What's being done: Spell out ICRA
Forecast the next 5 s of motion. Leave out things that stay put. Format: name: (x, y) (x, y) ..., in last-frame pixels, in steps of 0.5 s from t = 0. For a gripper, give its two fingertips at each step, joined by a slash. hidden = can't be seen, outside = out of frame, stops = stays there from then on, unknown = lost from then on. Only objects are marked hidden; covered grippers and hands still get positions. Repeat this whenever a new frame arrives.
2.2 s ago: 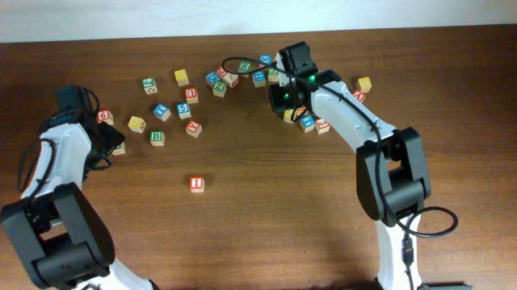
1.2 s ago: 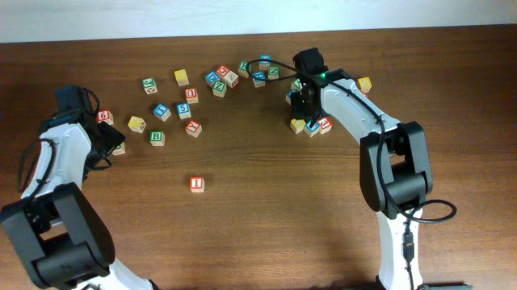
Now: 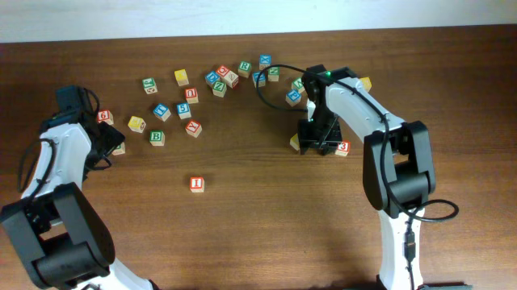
robot's right gripper: (302, 153)/(317, 154) (287, 146)/(311, 145) (284, 136)/(302, 135) (281, 131)/(300, 126) (289, 134)/(296, 131) (287, 138)/(303, 136) (291, 142)/(302, 138) (292, 143)/(300, 140) (288, 147)/(298, 144) (259, 167)/(270, 164) (229, 192)/(242, 187)

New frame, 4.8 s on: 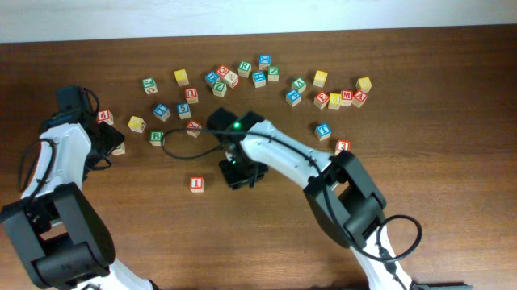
yellow letter C block: hidden hidden (253, 155) (254, 155) (254, 154) (254, 155) (255, 158) (255, 164) (239, 181) (232, 183) (231, 183)
robot's right gripper: (234, 188)/(246, 183) (250, 184)/(264, 179) (251, 164)/(274, 153) (247, 156)/(258, 151) (245, 154)/(256, 149) (245, 155)/(257, 150) (248, 158)/(257, 154) (250, 158)/(255, 156) (231, 183)/(236, 181) (217, 184)/(239, 176) (220, 167)/(251, 156)

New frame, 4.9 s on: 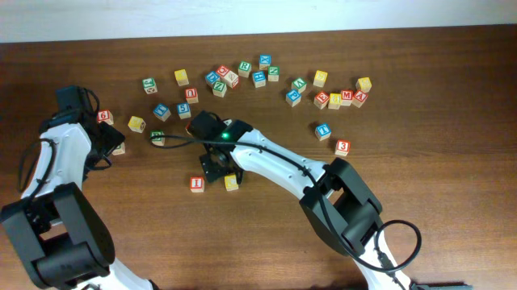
yellow letter C block: (231, 183) (231, 183) (230, 183) (228, 184) (225, 185) (225, 185) (223, 185) (219, 185) (217, 186) hidden hidden
robot's right gripper: (216, 170)/(249, 158) (239, 164)/(250, 160) (239, 176)/(250, 173) (239, 186)/(251, 183) (234, 187)/(246, 183) (233, 186)/(246, 183) (233, 189)/(245, 186) (227, 186)/(239, 183) (231, 193)/(243, 190) (221, 197)/(233, 193) (218, 194)/(230, 190)

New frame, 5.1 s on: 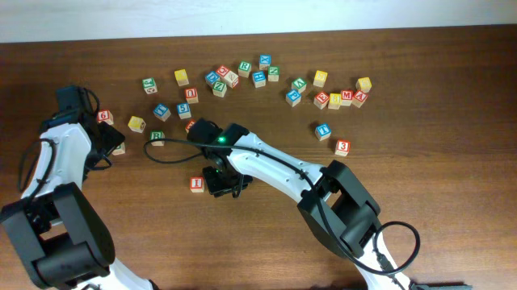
robot's right gripper: (218, 194)/(229, 190) (221, 199)/(237, 194) (230, 188)/(245, 184) (228, 183)/(239, 180) (232, 181)/(233, 180) (229, 180)/(229, 180) (223, 180)/(223, 180) (225, 182)/(226, 182) (224, 183)/(224, 183) stops

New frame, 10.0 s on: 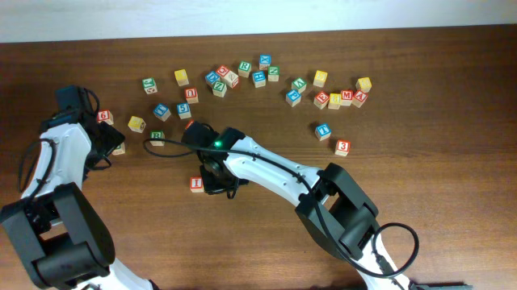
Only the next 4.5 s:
robot's right gripper: (220, 188)/(222, 188) (219, 189)/(222, 188) (217, 188)/(219, 188) (221, 188)/(224, 188) (247, 173)/(255, 172) (259, 160)/(294, 155) stops

